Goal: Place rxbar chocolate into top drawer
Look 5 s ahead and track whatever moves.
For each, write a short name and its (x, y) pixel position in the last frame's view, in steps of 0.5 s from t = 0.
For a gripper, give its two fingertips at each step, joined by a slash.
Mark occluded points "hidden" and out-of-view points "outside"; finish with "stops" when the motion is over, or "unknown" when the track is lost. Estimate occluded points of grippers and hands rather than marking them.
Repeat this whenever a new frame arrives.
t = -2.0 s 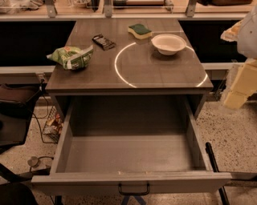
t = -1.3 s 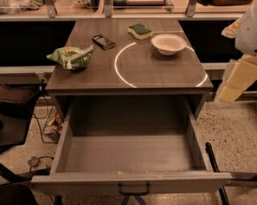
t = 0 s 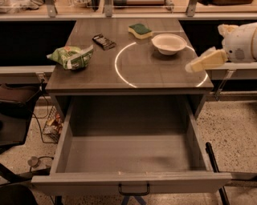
robot gripper: (188, 69)/(219, 27) (180, 61)/(214, 22) (172, 54)/(208, 18) (157, 48)/(189, 15) (146, 44)/(175, 15) (134, 44)/(163, 17) (122, 44)/(151, 20) (118, 45)/(148, 21) (111, 45)/(141, 21) (104, 46)/(132, 23) (98, 47)/(125, 26)

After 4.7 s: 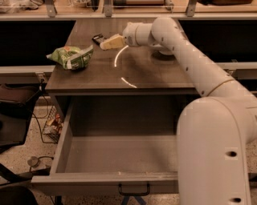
black chocolate rxbar: (104, 42) (104, 42) (104, 42) (104, 42) (103, 42) (103, 42) (103, 41) (103, 41) (104, 37) (105, 26) (106, 13)
robot gripper: (101, 46)/(128, 24) (97, 48)/(123, 27) (93, 49)/(119, 29) (89, 51)/(116, 32) (89, 49)/(112, 33) (91, 45)/(108, 34) (96, 41)/(103, 36) (96, 41)/(103, 36) (97, 37)/(104, 32) (100, 27)/(106, 21) (101, 13)/(107, 8)

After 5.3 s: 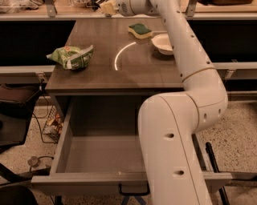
black chocolate rxbar: (106, 5) hidden hidden hidden hidden (128, 27) (135, 43) (133, 47) (130, 65) (127, 90) (131, 119)
robot gripper: (100, 6)/(107, 0) (102, 3)/(109, 0) (104, 0)/(112, 0) (110, 9)/(117, 5) (116, 18)/(122, 10) (122, 30)/(128, 19) (129, 48)/(136, 36) (127, 52)/(133, 39) (124, 70)/(129, 57) (121, 97)/(124, 82) (125, 126)/(126, 111)

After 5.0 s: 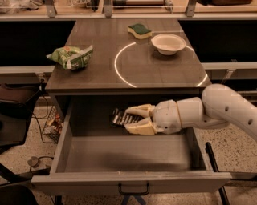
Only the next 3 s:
black chocolate rxbar: (131, 119) (143, 135) (151, 141) (151, 141) (150, 141) (149, 149) (151, 157)
robot gripper: (125, 126)/(126, 111) (137, 142)/(138, 127) (146, 147)/(148, 134) (145, 145)/(147, 133) (144, 146)/(146, 133) (144, 155)/(147, 134) (147, 165)/(152, 126)

